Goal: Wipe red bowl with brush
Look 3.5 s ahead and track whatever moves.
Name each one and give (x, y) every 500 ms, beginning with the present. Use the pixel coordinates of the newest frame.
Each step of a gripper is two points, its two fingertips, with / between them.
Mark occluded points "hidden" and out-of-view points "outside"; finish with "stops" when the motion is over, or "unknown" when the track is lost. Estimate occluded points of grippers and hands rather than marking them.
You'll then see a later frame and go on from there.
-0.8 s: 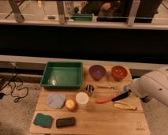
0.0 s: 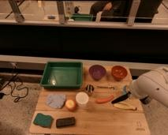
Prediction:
robot's right gripper: (129, 92)/(129, 91) (130, 99)/(130, 98) (129, 103)/(128, 101) (129, 107)/(129, 105) (130, 109)/(129, 108) (129, 110)/(128, 108) (128, 111)/(127, 110) (129, 114)/(126, 108)

